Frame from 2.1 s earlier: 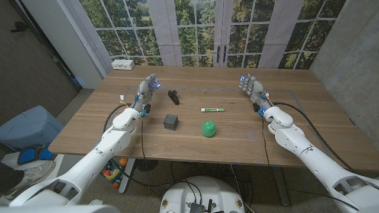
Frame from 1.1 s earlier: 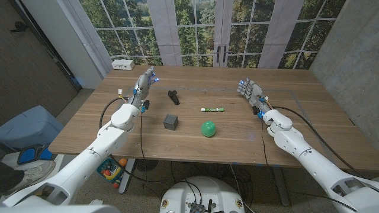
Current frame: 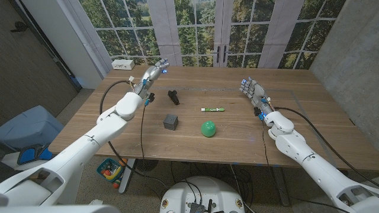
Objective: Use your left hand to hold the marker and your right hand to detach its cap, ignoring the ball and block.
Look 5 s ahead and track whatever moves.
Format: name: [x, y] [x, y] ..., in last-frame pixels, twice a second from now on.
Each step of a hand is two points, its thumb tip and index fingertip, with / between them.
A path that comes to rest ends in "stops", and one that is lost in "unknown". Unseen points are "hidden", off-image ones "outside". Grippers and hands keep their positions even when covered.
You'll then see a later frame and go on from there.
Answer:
left robot hand: [166, 72]/[167, 60] [174, 70]/[174, 59] [183, 68]/[181, 58] [191, 67]/[187, 58] [197, 70]/[195, 60] [202, 74]/[202, 63] [206, 79]/[208, 67] [208, 85]/[211, 73] [208, 92]/[211, 80] [207, 97]/[210, 85] [208, 100]/[211, 90]
right robot hand: [243, 83]/[244, 80] [243, 83]/[244, 79] [244, 83]/[245, 79] [244, 82]/[245, 79] [245, 82]/[246, 79] [245, 82]/[247, 78] [247, 82]/[248, 79] [248, 82]/[250, 79] [250, 83]/[252, 79] [252, 83]/[254, 80] [253, 83]/[255, 80]

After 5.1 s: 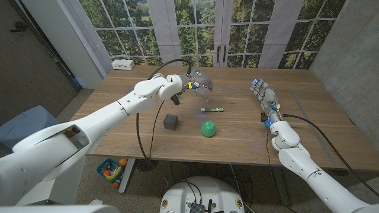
green marker cap: [222, 110] [222, 110] [222, 110] [222, 110] [222, 110] [222, 110] [222, 110] [222, 112] [219, 114] [216, 115] [215, 112]
left robot hand: [208, 101]/[211, 91] [208, 103]/[210, 95] [208, 105]/[210, 98] [208, 107]/[209, 101] [208, 110]/[209, 103] [208, 112]/[208, 106] [207, 112]/[209, 108] [207, 111]/[209, 108] [206, 110]/[209, 108] [205, 110]/[207, 107] [203, 108]/[206, 105]

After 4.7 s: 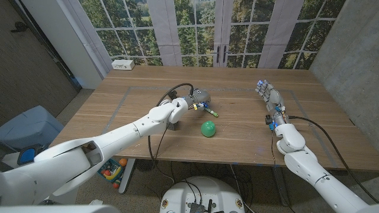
green and white marker: [208, 110] [207, 106] [208, 99] [210, 92] [211, 88] [212, 85] [213, 83] [216, 84] [218, 85] stops
green marker cap: [216, 115] [214, 111] [216, 102] [219, 95] [221, 90] [222, 85] [223, 82] [225, 82] [227, 83] stops
left robot hand: [204, 110]/[207, 107] [203, 106]/[205, 103] [203, 99]/[206, 96] [205, 93]/[208, 89] [206, 89]/[209, 85] [208, 87]/[210, 82] [210, 85]/[212, 81] [212, 87]/[214, 82] [214, 88]/[216, 83] stops
right robot hand: [258, 85]/[260, 82] [259, 85]/[260, 82] [259, 86]/[260, 82] [257, 85]/[259, 82] [254, 85]/[255, 81] [249, 86]/[252, 81] [245, 88]/[249, 81] [240, 89]/[246, 80] [236, 89]/[241, 79] [233, 89]/[237, 79] [229, 89]/[232, 79]

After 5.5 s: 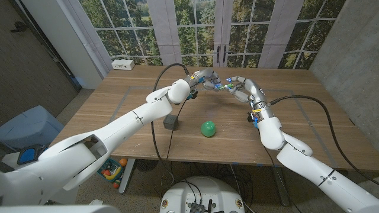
green and white marker: [221, 88] [221, 88] [221, 88] [220, 88] [218, 87] [217, 88] [215, 89] [210, 92] [205, 95] [202, 97] [200, 100]
green marker cap: [230, 86] [230, 86] [229, 86] [229, 86] [232, 86] [234, 85] [237, 86] [239, 88] [240, 92] [240, 96] [239, 99]
left robot hand: [217, 91]/[219, 86] [217, 91]/[219, 86] [217, 91]/[219, 86] [216, 92]/[217, 86] [214, 91]/[216, 86] [212, 90]/[214, 86] [210, 91]/[212, 87] [206, 94]/[208, 90] [201, 97]/[203, 93] [198, 99]/[200, 95] [196, 102]/[198, 99]
right robot hand: [226, 89]/[228, 79] [227, 89]/[228, 81] [228, 89]/[228, 83] [229, 89]/[229, 85] [232, 88]/[231, 83] [234, 88]/[234, 83] [237, 88]/[236, 83] [239, 90]/[237, 86] [240, 94]/[238, 90] [240, 98]/[237, 94] [239, 101]/[237, 98]

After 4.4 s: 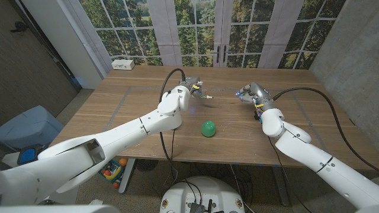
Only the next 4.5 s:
green and white marker: [203, 96] [200, 100] [198, 103] [195, 105] stops
green marker cap: [240, 95] [239, 98] [238, 102] stops
left robot hand: [198, 98]/[201, 95] [196, 102]/[198, 98] [194, 105]/[196, 101] [192, 108]/[194, 103] [193, 110]/[194, 100] [195, 108]/[195, 93] [200, 100]/[197, 84] [204, 89]/[199, 76] [201, 78]/[196, 69] [196, 71]/[193, 64]
right robot hand: [240, 98]/[237, 93] [239, 101]/[237, 97] [238, 104]/[236, 101] [237, 105]/[235, 102] [236, 106]/[235, 101] [232, 104]/[237, 96] [229, 97]/[236, 89] [229, 90]/[235, 85] [232, 87]/[234, 83] [235, 86]/[234, 82]

